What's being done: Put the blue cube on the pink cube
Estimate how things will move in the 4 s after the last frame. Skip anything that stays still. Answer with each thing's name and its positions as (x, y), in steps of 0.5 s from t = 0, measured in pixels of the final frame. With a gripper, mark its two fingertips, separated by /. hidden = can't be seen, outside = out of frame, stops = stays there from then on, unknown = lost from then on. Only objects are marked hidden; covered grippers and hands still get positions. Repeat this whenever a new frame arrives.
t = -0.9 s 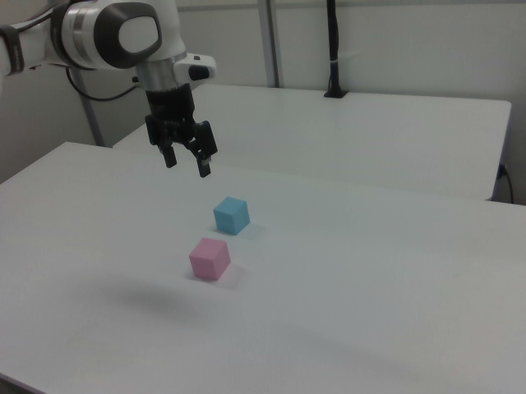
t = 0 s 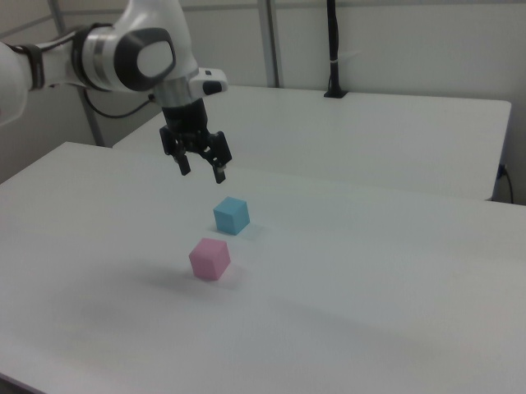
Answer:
blue cube: (232, 216) (230, 215) (229, 214) (228, 205) (227, 191) (215, 206) (200, 229) (199, 237) (202, 240)
gripper: (220, 181)/(187, 174) (251, 207)/(223, 201) (240, 210)/(213, 204) (242, 219)/(216, 213) (240, 211)/(221, 208) (218, 207)/(196, 204) (207, 241)/(184, 238) (211, 246)/(189, 242) (218, 247)/(187, 241)

